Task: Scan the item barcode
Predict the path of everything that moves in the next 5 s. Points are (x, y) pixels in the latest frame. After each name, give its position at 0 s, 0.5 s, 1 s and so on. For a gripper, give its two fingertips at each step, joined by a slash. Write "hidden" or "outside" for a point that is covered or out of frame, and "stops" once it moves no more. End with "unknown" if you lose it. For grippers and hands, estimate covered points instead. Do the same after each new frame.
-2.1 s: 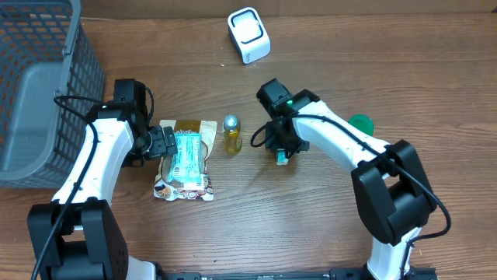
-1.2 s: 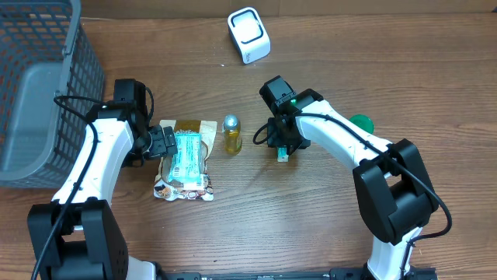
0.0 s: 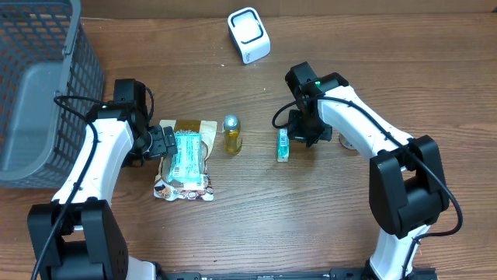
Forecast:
small teal tissue pack: (283, 145) (283, 145) (278, 146) (269, 146) (267, 146) stops
robot's right gripper: (303, 140)/(303, 140) (294, 142)/(294, 142) (288, 145)/(288, 145) (282, 145)/(286, 145) (274, 140)/(282, 141) (274, 145)/(282, 145) (271, 143)/(279, 144) (273, 146)/(277, 147) stops

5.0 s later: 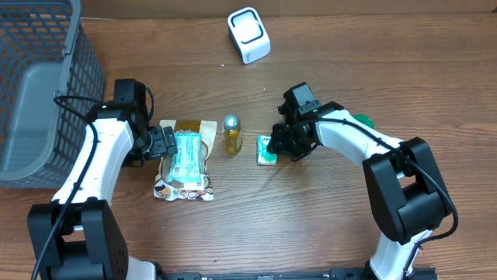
small teal tissue pack: (267, 150) (268, 153) (272, 156) (277, 160) (278, 162) (278, 163) (279, 165) (281, 172) (283, 178) (283, 177) (280, 167)
robot's right gripper: (272, 149)/(278, 149) (275, 150)/(275, 150) (277, 154)/(277, 154) (282, 158)/(282, 158) (282, 158)/(282, 158) (282, 157)/(282, 157) (282, 158)/(282, 158) (285, 170)/(285, 170) (285, 171)/(285, 171) (285, 171)/(285, 171) (284, 161)/(284, 161)

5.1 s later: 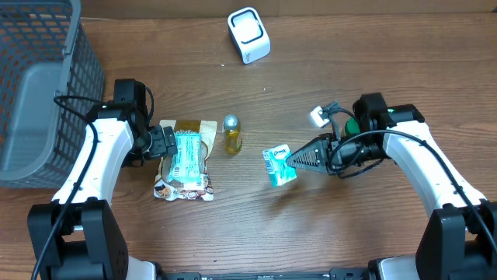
small teal tissue pack: (280, 165) (296, 152) (287, 155) (280, 148) (280, 152) (280, 155) (280, 155) (280, 155) (278, 155) (275, 154) (267, 149)
robot's right gripper: (284, 159)/(284, 159) (302, 150)/(302, 150) (293, 153)/(293, 153) (286, 146)/(286, 146) (283, 149)/(283, 149) (287, 152)/(301, 152) (270, 146)/(284, 145) (271, 151)/(285, 149) (279, 152)/(281, 151) (273, 149)/(273, 149) (263, 138)/(264, 138)

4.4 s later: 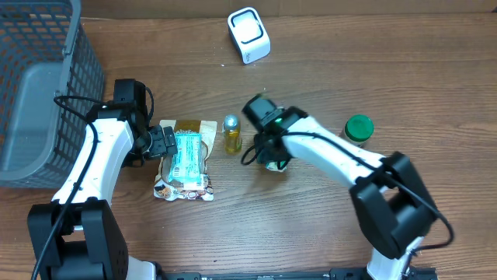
small teal tissue pack: (276, 156) (268, 150) (265, 147) (267, 149) stops
robot's right gripper: (275, 152)/(275, 152) (266, 137)/(266, 137) (267, 145)/(267, 145) (270, 144)/(272, 145) (269, 145)/(278, 147) (271, 128)/(284, 129) (264, 144)/(280, 143) (255, 142)/(288, 140) (262, 144)/(282, 143) (262, 145)/(282, 143) (269, 149)/(277, 148)

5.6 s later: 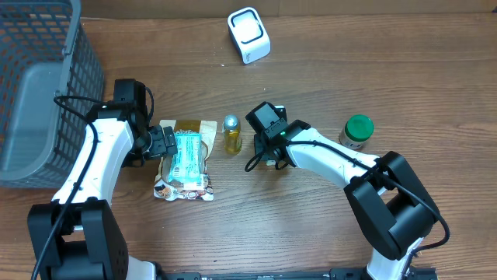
robot's right gripper: (268, 146)/(278, 145) (277, 147)/(286, 147) (279, 146)/(291, 145) (272, 135)/(293, 133) (259, 111)/(282, 109) (245, 97)/(267, 99) (228, 104)/(250, 106) (225, 121)/(248, 121) (225, 122)/(248, 123) (226, 126)/(245, 126) (232, 129)/(243, 127)

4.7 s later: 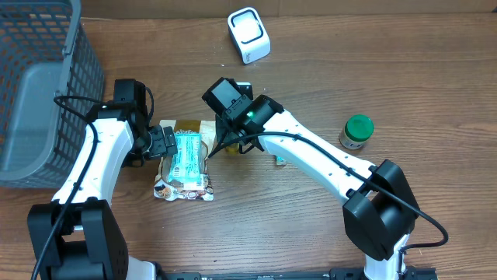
yellow bottle with silver cap: (232, 135) (235, 137) (241, 142) stops
robot's right gripper: (231, 128)/(243, 127) (234, 132)/(246, 130) (239, 137)/(254, 134) (235, 135)/(259, 130) (226, 119)/(254, 113) (259, 111)/(296, 109) (274, 123)/(311, 122) (276, 139)/(311, 138) (279, 137)/(304, 137) (290, 135)/(290, 135) (291, 135)/(291, 135)

